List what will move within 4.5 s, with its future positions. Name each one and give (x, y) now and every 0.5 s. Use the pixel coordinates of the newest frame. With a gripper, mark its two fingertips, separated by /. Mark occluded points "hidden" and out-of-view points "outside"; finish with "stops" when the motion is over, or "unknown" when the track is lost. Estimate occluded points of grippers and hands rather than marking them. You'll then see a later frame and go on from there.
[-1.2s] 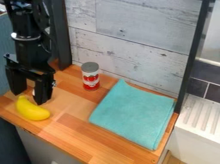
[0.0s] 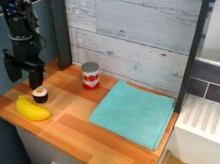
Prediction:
toy sushi roll: (40, 96) (40, 96) (39, 95) (39, 93) (47, 83) (58, 70) (65, 72) stops
black robot gripper: (15, 80)/(35, 88) (24, 88)/(42, 96) (27, 91)/(44, 98) (30, 92)/(43, 97) (40, 82)/(50, 86) (51, 69)/(61, 73) (59, 71)/(69, 75) (58, 72)/(70, 77) (44, 72)/(60, 79) (30, 73)/(50, 82)

